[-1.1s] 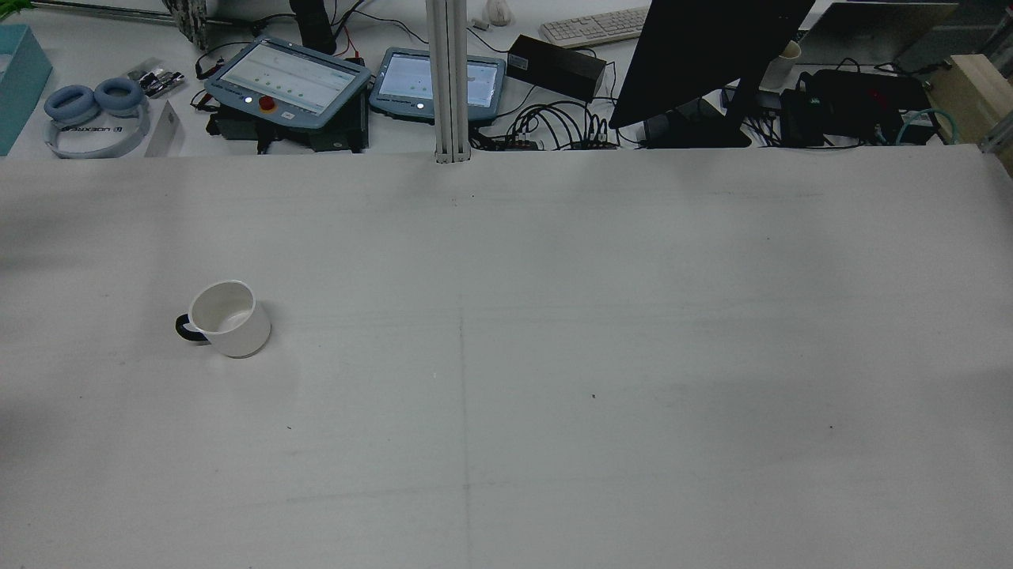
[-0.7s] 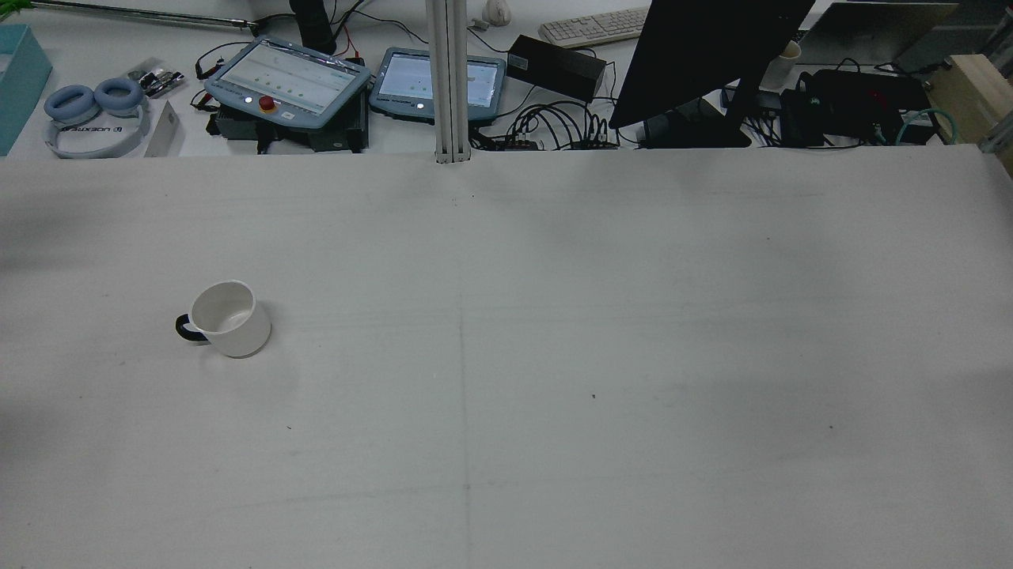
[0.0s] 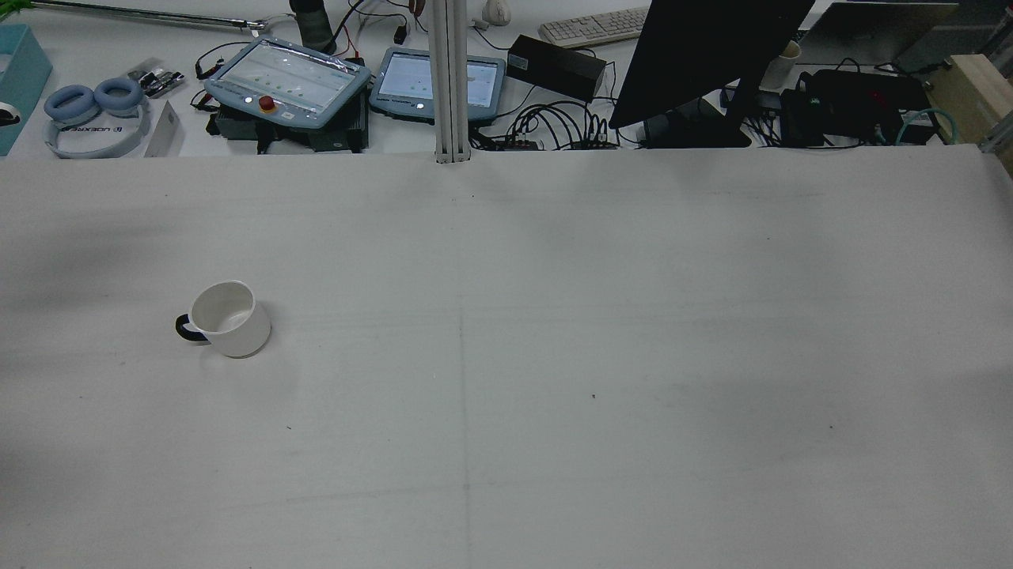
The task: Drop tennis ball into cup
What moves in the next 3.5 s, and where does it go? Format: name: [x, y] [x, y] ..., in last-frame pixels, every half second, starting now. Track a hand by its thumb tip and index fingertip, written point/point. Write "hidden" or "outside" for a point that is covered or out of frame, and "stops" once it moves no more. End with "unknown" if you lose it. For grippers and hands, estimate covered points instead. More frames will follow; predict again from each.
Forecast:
yellow tennis ball: hidden [80, 206] [135, 235] [170, 260] [181, 267] [215, 303] [227, 319] [226, 321]
five-fingered robot hand: outside [72, 250]/[139, 140] [127, 276]/[195, 171] [167, 290]/[228, 192] [196, 281]/[233, 195] [197, 281]/[233, 196] [190, 274]/[224, 193] [184, 269]/[217, 191]

